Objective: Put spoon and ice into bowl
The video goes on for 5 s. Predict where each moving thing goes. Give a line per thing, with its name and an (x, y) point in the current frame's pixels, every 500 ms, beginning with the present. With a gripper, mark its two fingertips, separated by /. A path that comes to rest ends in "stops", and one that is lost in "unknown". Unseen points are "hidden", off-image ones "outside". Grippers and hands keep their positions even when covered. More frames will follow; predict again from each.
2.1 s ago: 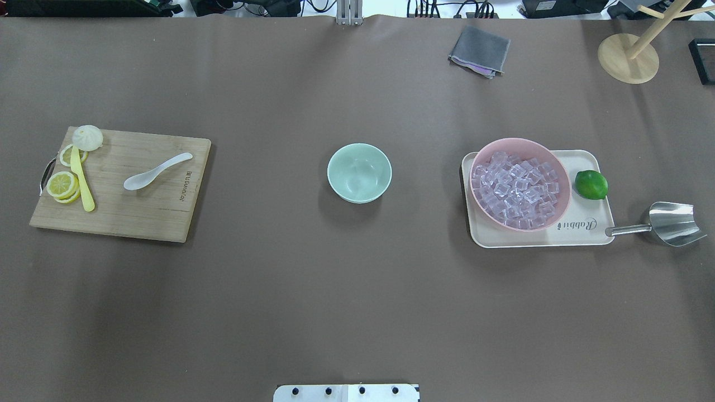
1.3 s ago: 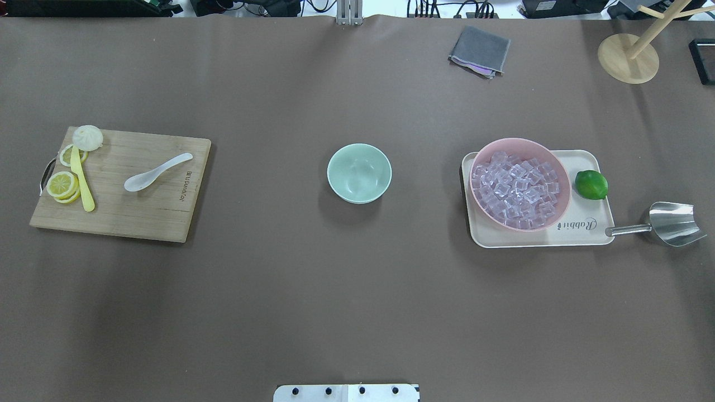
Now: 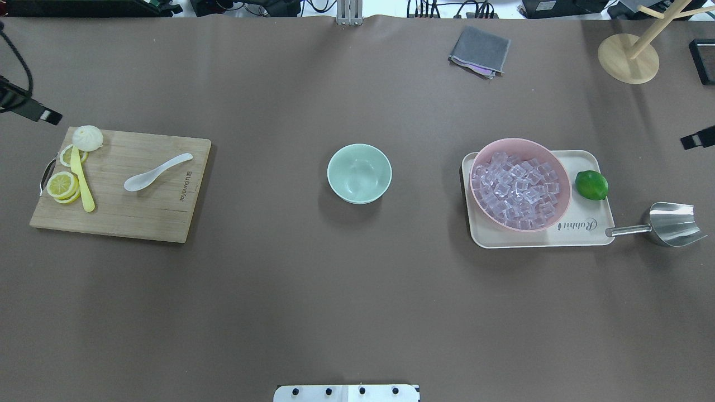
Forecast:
white ceramic spoon: (155, 172) (155, 172) (155, 172) (156, 173) (168, 169) (227, 158) (296, 151) (343, 145) (372, 141) (372, 151) (364, 168)
robot's left gripper: (31, 100)/(58, 121) (129, 119)/(151, 142) (154, 143)/(173, 164) (162, 159)/(178, 176) (174, 165)/(179, 170) (240, 143)/(245, 147) (315, 139)/(321, 142) (364, 131)/(370, 134) (379, 128)/(385, 130) (386, 127)/(393, 129) (376, 119)/(410, 127)
robot's right gripper: (687, 145)/outside (571, 150)/(603, 130) (513, 161)/(546, 141) (503, 169)/(535, 149) (500, 169)/(532, 150) (502, 176)/(533, 157) (519, 187)/(547, 170) (523, 191)/(545, 177) (524, 197)/(544, 184) (524, 200)/(539, 191) (528, 198)/(535, 193)

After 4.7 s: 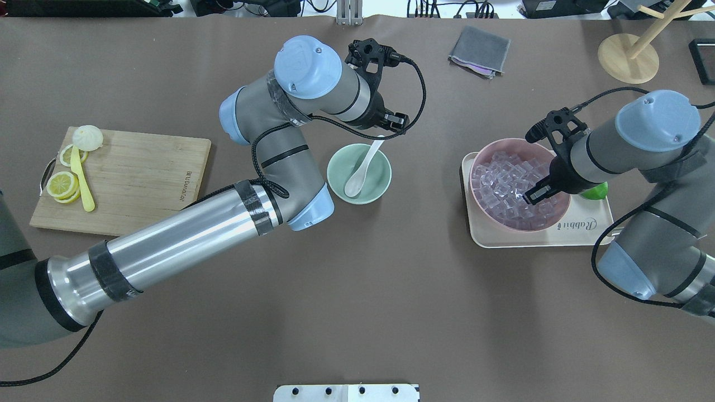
clear ice cube: (527, 202) (534, 185) (459, 165) (374, 168) (355, 184) stops
robot's left gripper: (381, 123)/(401, 129) (373, 110)/(411, 119) (267, 94)/(299, 105) (148, 83)/(173, 98) (129, 87)/(154, 102) (84, 95)/(108, 113) outside/(8, 129) outside outside outside outside
robot's right gripper: (527, 199)/(535, 194) (532, 188)/(540, 183) (469, 158)/(478, 154) (370, 167)/(380, 165) (355, 166)/(381, 162) (478, 137)/(516, 126) (663, 127)/(696, 109) outside outside outside outside

